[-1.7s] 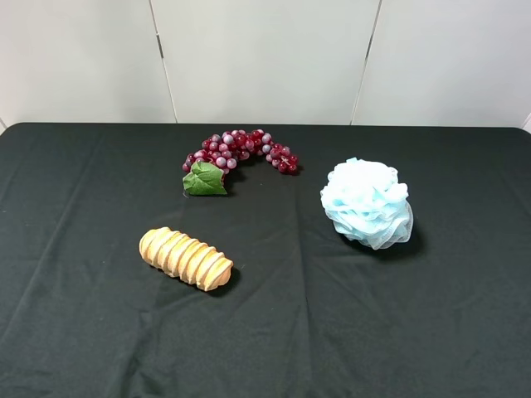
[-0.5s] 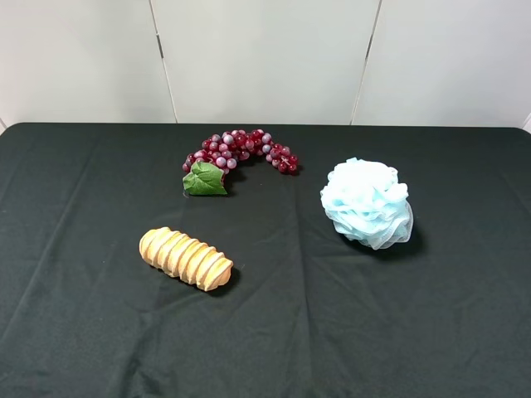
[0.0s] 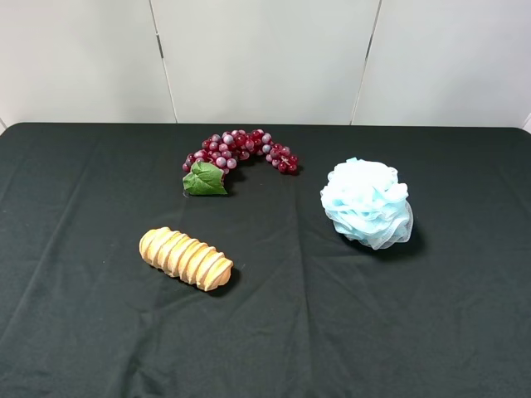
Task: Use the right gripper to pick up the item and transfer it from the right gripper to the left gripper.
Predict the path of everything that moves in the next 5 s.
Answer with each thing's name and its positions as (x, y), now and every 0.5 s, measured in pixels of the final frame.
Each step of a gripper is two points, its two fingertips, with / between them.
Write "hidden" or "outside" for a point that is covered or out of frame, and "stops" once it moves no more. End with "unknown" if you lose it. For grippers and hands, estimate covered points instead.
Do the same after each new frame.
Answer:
light blue bath pouf: (367, 203) (367, 203) (367, 203) (367, 203) (367, 202) (365, 201) (369, 191) (379, 168) (383, 141) (373, 125) (347, 134)
right gripper: outside outside outside (363, 201)/(370, 168) (344, 223)/(354, 188) (346, 229)/(356, 204) (354, 216)/(359, 201) (365, 192)/(367, 179) (368, 166)/(370, 154) (360, 155)/(362, 142) (342, 168)/(343, 153)

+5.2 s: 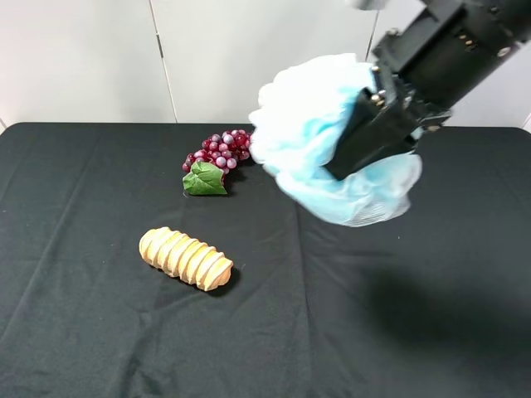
light blue bath pouf: (335, 140) (322, 148) (308, 155) (302, 158) (298, 157) (297, 154) (304, 153) (307, 157) (313, 160) (319, 152) (324, 145)
left gripper: outside outside (68, 238)/(23, 167) (147, 242)/(106, 174) (241, 232)/(207, 170) (287, 216)/(263, 168) (300, 207)/(284, 180) (301, 212)/(288, 188) (298, 214)/(287, 192) (298, 206)/(287, 184) (298, 197)/(288, 176)
right gripper: (333, 175)/(334, 160) (322, 184)/(322, 169) (311, 194)/(311, 177) (306, 197)/(306, 181) (302, 197)/(302, 180) (301, 195)/(301, 178) (308, 191)/(307, 175) (311, 197)/(309, 173) (306, 215)/(307, 155) (366, 177)/(372, 131) (421, 139)/(431, 112)

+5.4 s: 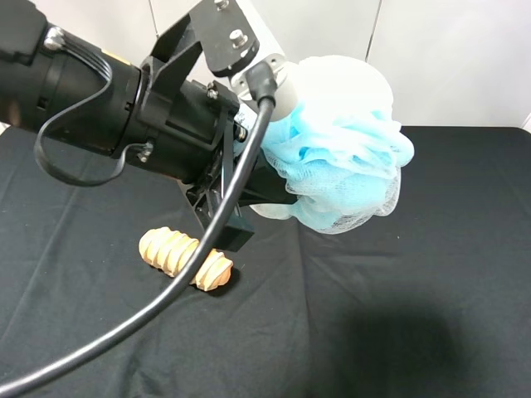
light blue bath pouf: (325, 144) (326, 143) (327, 142) (327, 141) (327, 137) (326, 125) (325, 113) (272, 91) (154, 57) (120, 104) (102, 166)
left gripper: (298, 196)/(288, 175) (298, 195)/(288, 174) (298, 194)/(288, 173) (297, 192)/(287, 172) (297, 189)/(287, 169) (299, 179)/(289, 160) (300, 170)/(291, 151) (253, 142)/(248, 125) (144, 93)/(147, 76) (113, 132)/(118, 118) (95, 189)/(102, 177)

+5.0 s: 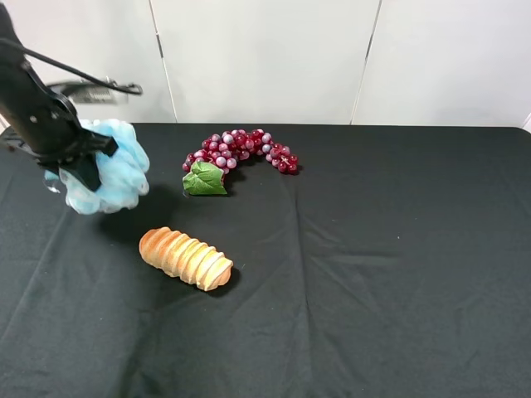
light blue bath pouf: (102, 166) (106, 182) (106, 184) (95, 187) (82, 190) stops
left gripper: (95, 189)/(102, 177) (106, 202)/(95, 190) (120, 202)/(67, 198) (75, 139)/(33, 139) (23, 70)/(0, 73) outside outside outside outside outside outside

